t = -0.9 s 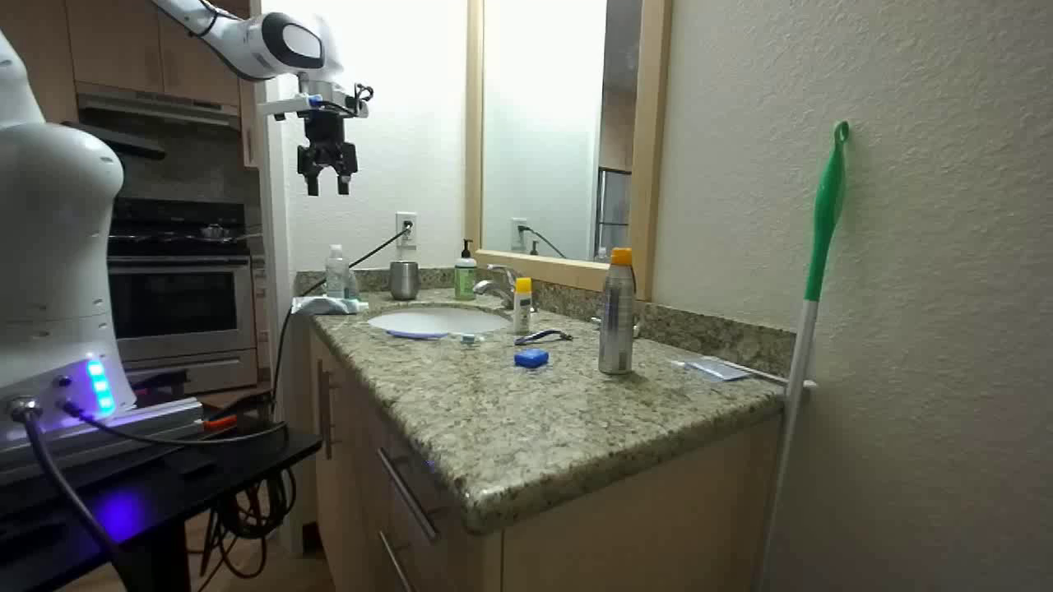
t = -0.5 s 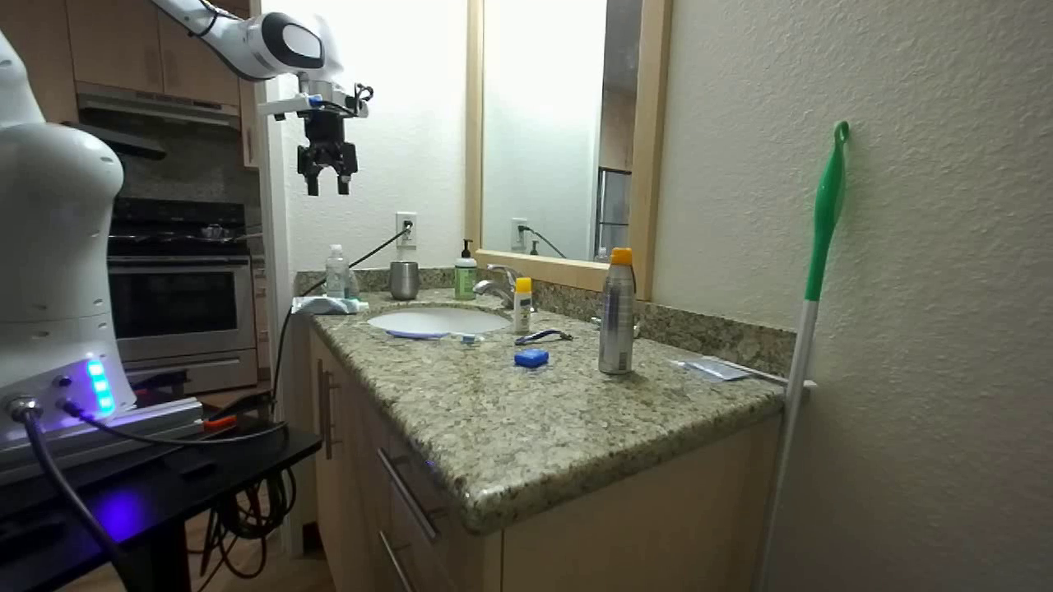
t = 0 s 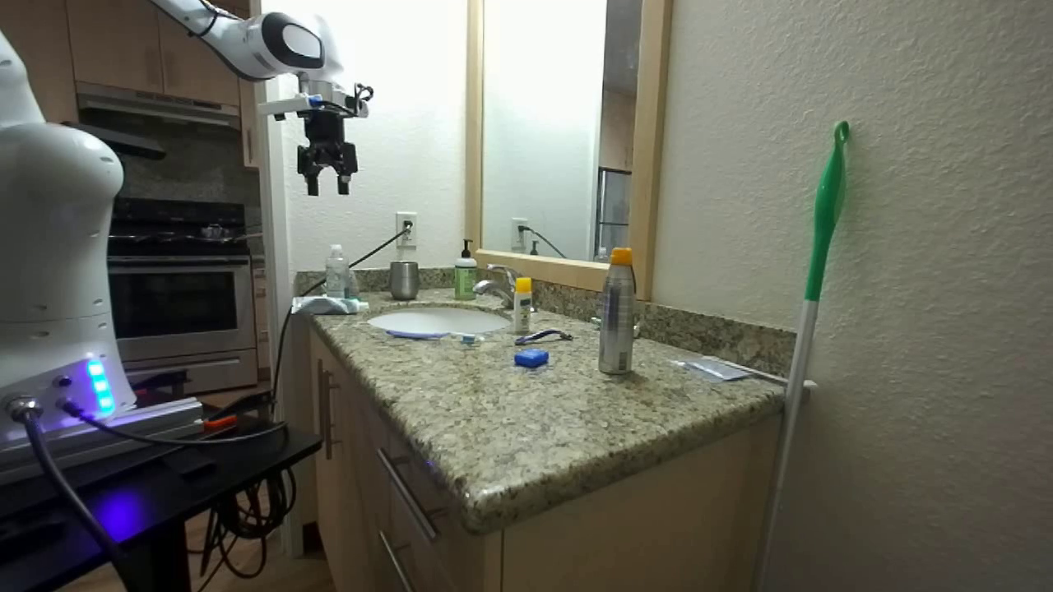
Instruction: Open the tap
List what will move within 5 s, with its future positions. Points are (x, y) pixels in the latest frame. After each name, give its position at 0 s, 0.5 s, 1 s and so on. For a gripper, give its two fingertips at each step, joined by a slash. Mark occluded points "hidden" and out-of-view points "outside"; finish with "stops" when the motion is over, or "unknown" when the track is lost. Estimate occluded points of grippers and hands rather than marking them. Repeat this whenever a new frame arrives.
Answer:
gripper: (346, 196)/(317, 199) (398, 223)/(377, 230) (412, 245)/(394, 251) (432, 252)/(416, 261) (472, 254)/(460, 265) (488, 253)/(478, 265) (501, 255)/(492, 260) (498, 260)/(489, 263) stops

